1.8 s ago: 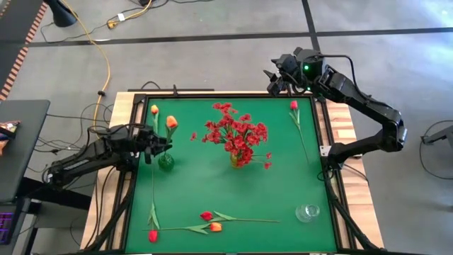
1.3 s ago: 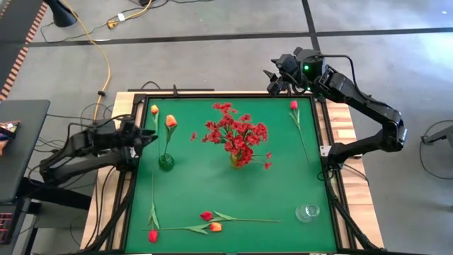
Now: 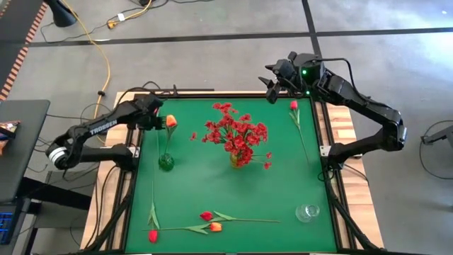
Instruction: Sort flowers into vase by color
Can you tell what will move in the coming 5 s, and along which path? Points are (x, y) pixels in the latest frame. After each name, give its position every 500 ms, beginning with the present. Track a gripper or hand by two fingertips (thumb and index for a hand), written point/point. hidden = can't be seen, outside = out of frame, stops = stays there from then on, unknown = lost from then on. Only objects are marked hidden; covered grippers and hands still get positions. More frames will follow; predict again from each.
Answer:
orange tulip: (156, 125) (156, 125) (156, 124) (155, 115) (149, 94) (149, 96) (148, 102) (146, 107) (146, 110) (151, 122) (153, 125)
robot's left gripper: (152, 126)/(159, 126) (153, 132)/(159, 132) (156, 134)/(160, 134) (156, 123)/(157, 123) (157, 99)/(157, 99) (152, 102)/(152, 102) (157, 121)/(157, 121) (150, 122)/(150, 122) (154, 123)/(154, 123) (157, 131)/(157, 131) (159, 135)/(159, 135)

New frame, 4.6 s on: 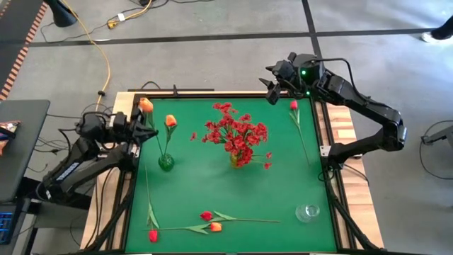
orange tulip: (151, 123) (153, 125) (158, 131) (162, 138) (162, 139) (161, 140) (163, 140) (166, 138) (167, 134) (170, 135) (174, 141)
robot's left gripper: (158, 132)/(158, 132) (159, 136)/(159, 136) (163, 147)/(163, 147) (166, 147)/(166, 147) (163, 145)/(163, 145) (163, 144)/(163, 144) (165, 146)/(165, 146) (167, 146)/(167, 146) (168, 143)/(168, 143) (168, 141)/(168, 144) (168, 144)/(166, 150)

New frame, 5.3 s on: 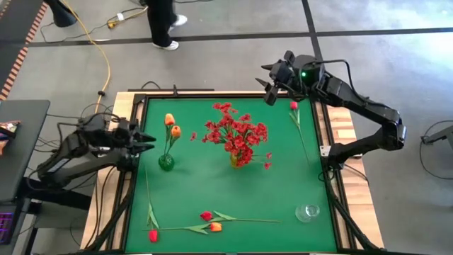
orange tulip: (195, 228) (195, 228) (195, 228) (195, 228) (195, 228) (195, 228) (195, 228) (195, 228) (195, 228) (195, 225) (191, 207)
hand on the right: outside (191, 11)/(188, 14) (246, 28)/(242, 32) (309, 62)/(305, 66) (373, 97)/(368, 101) (431, 142)/(426, 145) (429, 147)/(421, 150) (430, 153)/(422, 154) (428, 153)/(420, 154) (427, 152)/(420, 154) outside
robot's left gripper: (157, 141)/(156, 146) (164, 147)/(162, 151) (168, 157)/(164, 162) (170, 188)/(167, 193) (170, 203)/(168, 210) (171, 223)/(168, 230) (175, 229)/(173, 237) (182, 226)/(181, 233) (181, 225)/(181, 232) (181, 227)/(181, 228) (186, 216)/(186, 216)
robot's right gripper: (255, 80)/(261, 68) (254, 97)/(258, 85) (255, 98)/(259, 86) (255, 98)/(259, 85) (255, 98)/(259, 86) (254, 100)/(258, 88) (254, 101)/(258, 89) (254, 100)/(258, 88) (255, 98)/(259, 86) stops

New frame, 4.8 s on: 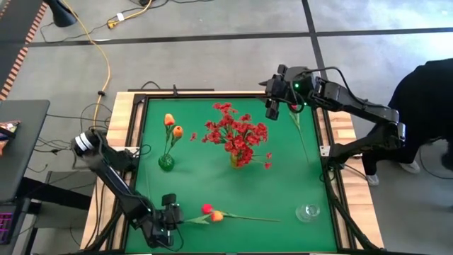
orange tulip: (196, 220) (185, 188) (173, 157) (161, 126) (160, 117) (154, 109) (156, 115) (160, 122) (166, 125) (169, 127) (169, 129)
red tulip: (151, 215) (156, 206) (161, 197) (166, 188) stops
hand on the right: outside outside outside (416, 169)/(409, 174) (422, 167)/(416, 172) (415, 162)/(409, 169) (419, 128)/(412, 135) (411, 81)/(403, 87) (382, 31)/(376, 35) (369, 15)/(365, 20) outside
hand on the left: outside outside outside outside outside outside outside outside (381, 102)/(383, 110) (305, 69)/(304, 75) (256, 61)/(258, 67)
robot's left gripper: (183, 223)/(183, 223) (186, 187)/(186, 187) (173, 164)/(173, 164) (162, 139)/(162, 139) (161, 131)/(161, 131) (157, 121)/(157, 121) (159, 127)/(159, 127) (165, 135)/(165, 135) (166, 136)/(166, 136) (168, 140)/(168, 140) (169, 142)/(169, 142)

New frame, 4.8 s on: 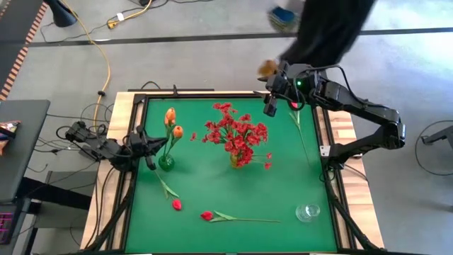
hand on the left: (268, 65)/(268, 72) (239, 55)/(242, 60) (186, 41)/(191, 46) (114, 15)/(118, 19) (116, 5)/(122, 8) outside (29, 22)/(34, 27) (4, 50)/(8, 55) outside outside outside
robot's left gripper: (168, 140)/(168, 140) (169, 142)/(169, 142) (168, 140)/(169, 144) (156, 128)/(156, 133) (163, 134)/(164, 141) (169, 138)/(169, 146) (175, 140)/(175, 148) (174, 148)/(172, 156) (175, 154)/(173, 162) (175, 141)/(175, 149) (174, 137)/(175, 144)
robot's right gripper: (254, 93)/(258, 80) (254, 93)/(258, 80) (254, 93)/(258, 80) (254, 93)/(258, 80) (255, 90)/(259, 77) (255, 88)/(260, 77) (269, 95)/(277, 87) (291, 102)/(301, 99) (292, 121)/(301, 119) (294, 127)/(303, 125) (295, 130)/(300, 129)

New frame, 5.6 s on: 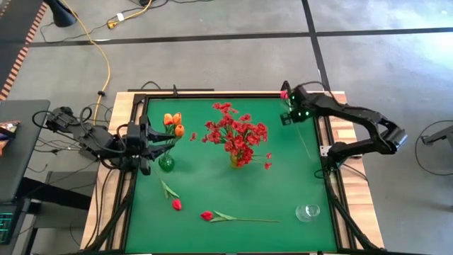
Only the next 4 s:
red tulip: (292, 115) (289, 89) (293, 102) (300, 131) (307, 157) (315, 169) (315, 179) (315, 182) (313, 186)
robot's left gripper: (174, 137)/(175, 144) (169, 154)/(166, 162) (167, 160)/(164, 167) (169, 155)/(166, 163) (170, 146)/(169, 153) (170, 139)/(170, 146) stops
robot's right gripper: (291, 119)/(291, 118) (288, 92)/(288, 92) (286, 110)/(286, 110) (293, 143)/(293, 143) (309, 172)/(309, 172) (316, 182)/(316, 182) (315, 188)/(315, 188) (314, 192)/(314, 192) (312, 194)/(312, 194)

